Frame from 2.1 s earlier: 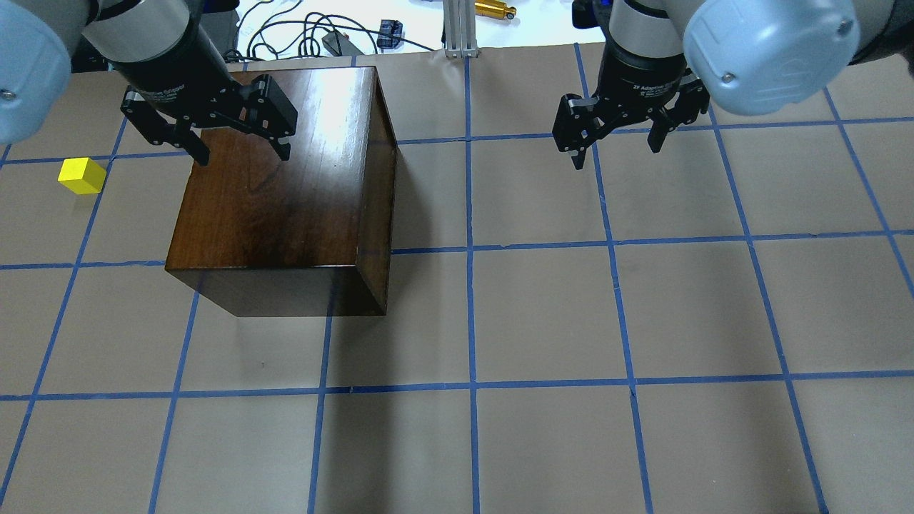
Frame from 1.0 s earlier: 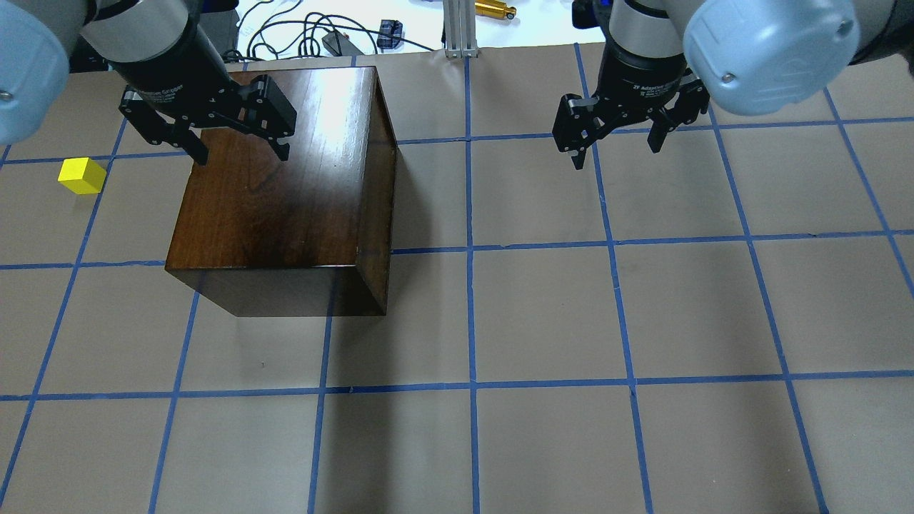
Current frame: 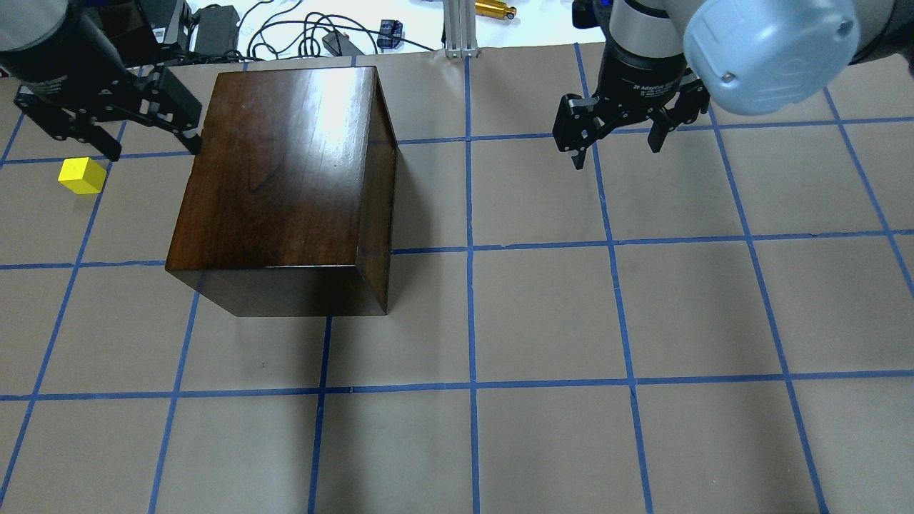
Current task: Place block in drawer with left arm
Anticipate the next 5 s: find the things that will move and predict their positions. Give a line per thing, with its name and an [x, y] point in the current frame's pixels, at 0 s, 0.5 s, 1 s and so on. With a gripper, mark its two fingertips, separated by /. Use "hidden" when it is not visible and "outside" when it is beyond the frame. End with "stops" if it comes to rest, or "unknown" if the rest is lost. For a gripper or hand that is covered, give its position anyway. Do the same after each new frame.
robot's left gripper: [122, 155]/[197, 149] [2, 173]/[76, 163] outside outside/[32, 201] [59, 211]/[94, 197] [123, 191]/[154, 181] [158, 187]/[187, 178] [171, 193]/[200, 184] [181, 196]/[209, 187] [180, 197]/[209, 189] [159, 204]/[187, 193]

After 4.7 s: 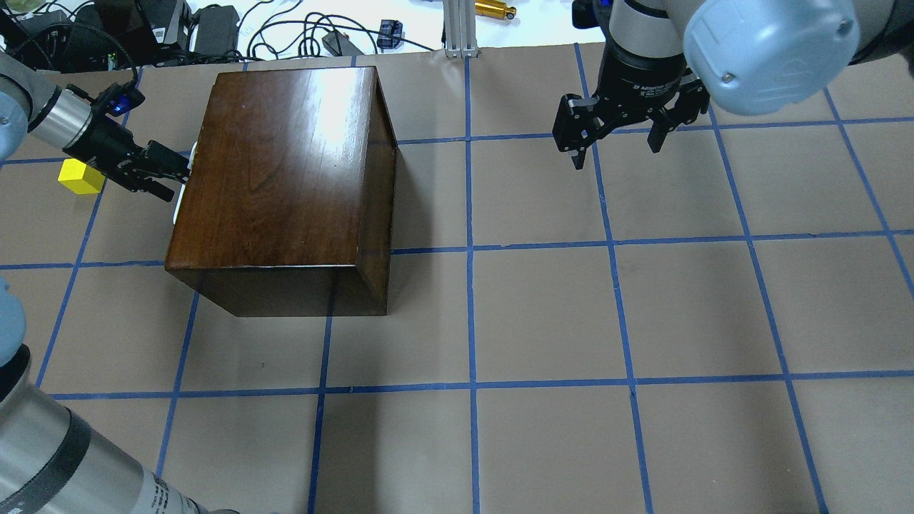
wooden drawer with metal handle: [240, 188] [214, 189] [195, 190] [181, 191] [167, 192] stops
robot's left gripper: [175, 198]/[204, 190] [150, 206]/[178, 195] [122, 214]/[150, 201] [95, 222]/[123, 208] [84, 224]/[111, 210] [58, 216]/[89, 203] outside/[35, 199] outside outside/[64, 179] [123, 179]/[201, 165] [187, 167]/[263, 158]

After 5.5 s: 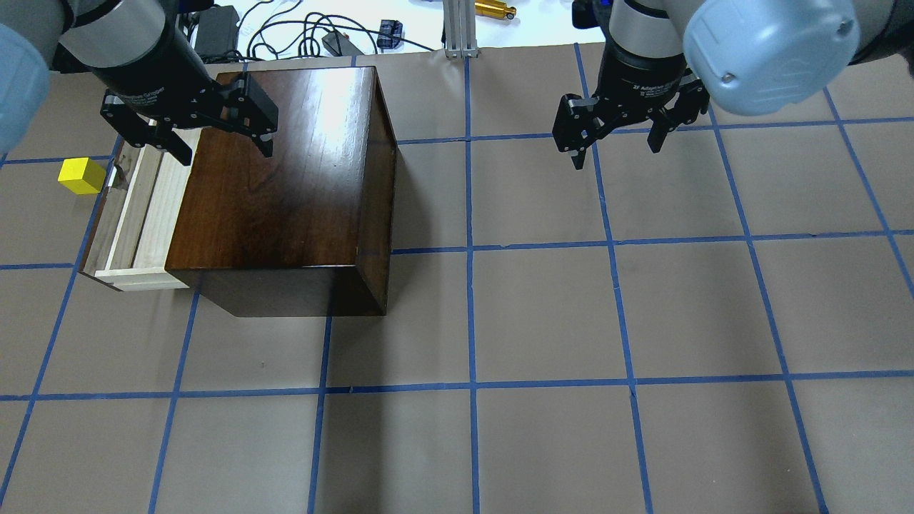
robot's left gripper: [191, 159]/[267, 151] [119, 155]/[197, 153] outside/[50, 177] outside outside [3, 123]/[12, 159] [31, 130]/[21, 171] [49, 135]/[36, 174] [68, 143]/[56, 182] [83, 153]/[71, 190] [90, 159]/[78, 195]

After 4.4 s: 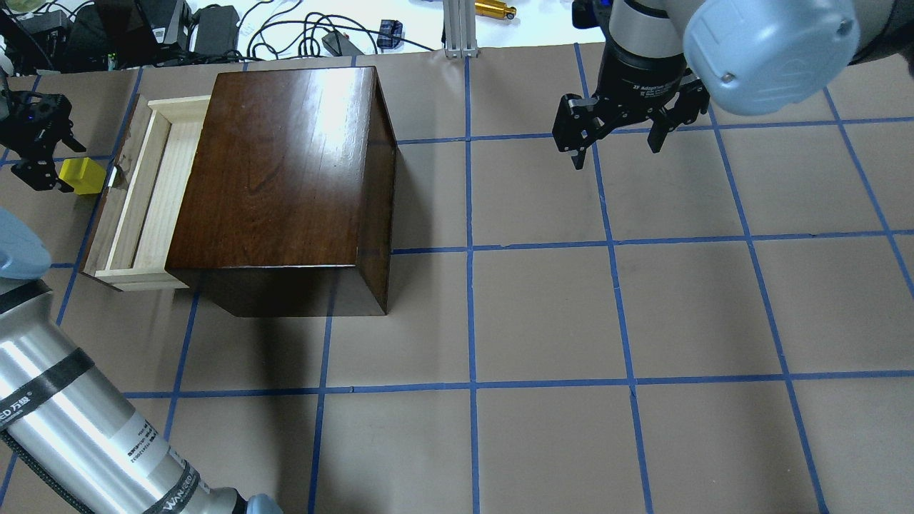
yellow block: [81, 176] [81, 176] [81, 176] [83, 175] [84, 174] [84, 174] [62, 164] [28, 147] [37, 143] [126, 146] [170, 170]
robot's left gripper: [80, 152]/[68, 189] [89, 158]/[77, 195] [91, 164]/[81, 193] [94, 168]/[87, 189] [94, 167]/[87, 189] [94, 167]/[87, 189] [78, 158]/[71, 180] [32, 137]/[21, 162] [48, 134]/[37, 162] [149, 139]/[139, 166] [180, 159]/[172, 186]

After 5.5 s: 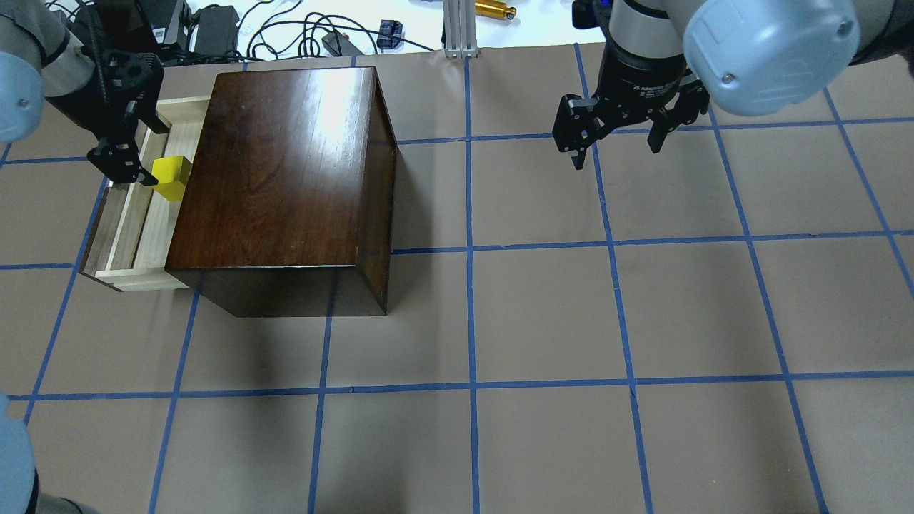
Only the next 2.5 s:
robot's left gripper: [163, 134]/[152, 183] [116, 130]/[124, 183] [137, 129]/[189, 159] [227, 141]/[298, 143] [250, 149]/[322, 145] [246, 152]/[320, 148]

